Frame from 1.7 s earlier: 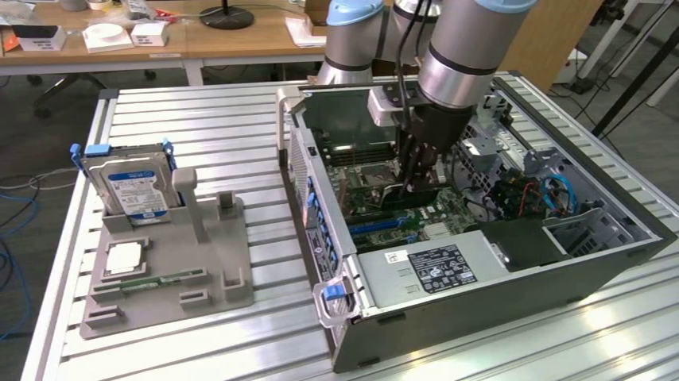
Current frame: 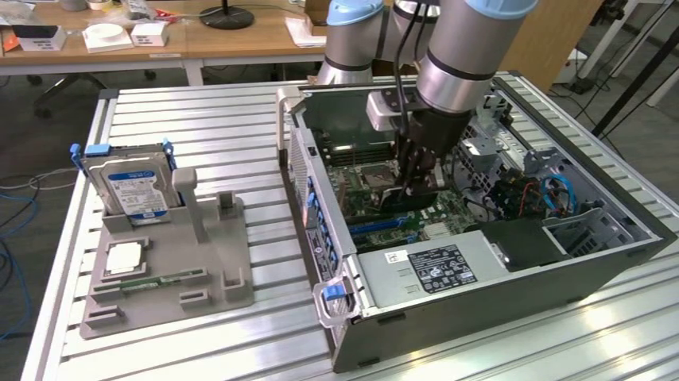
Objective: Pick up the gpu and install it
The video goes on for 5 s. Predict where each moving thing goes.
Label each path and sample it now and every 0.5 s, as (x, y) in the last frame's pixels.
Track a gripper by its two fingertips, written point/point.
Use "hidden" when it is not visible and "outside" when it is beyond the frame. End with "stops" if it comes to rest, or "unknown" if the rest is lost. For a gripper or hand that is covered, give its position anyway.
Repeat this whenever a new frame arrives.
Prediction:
black graphics card: (407, 199) (406, 200) (406, 200) (406, 201) (405, 202) (404, 203) (403, 205) (402, 206) (400, 208) stops
gripper: (400, 192)/(404, 200) (400, 193)/(404, 201) (400, 193)/(404, 201) (399, 194)/(403, 202) (398, 195)/(401, 203) (396, 197)/(399, 205) (396, 198)/(399, 206) (395, 199)/(399, 208) (393, 201)/(396, 210) stops

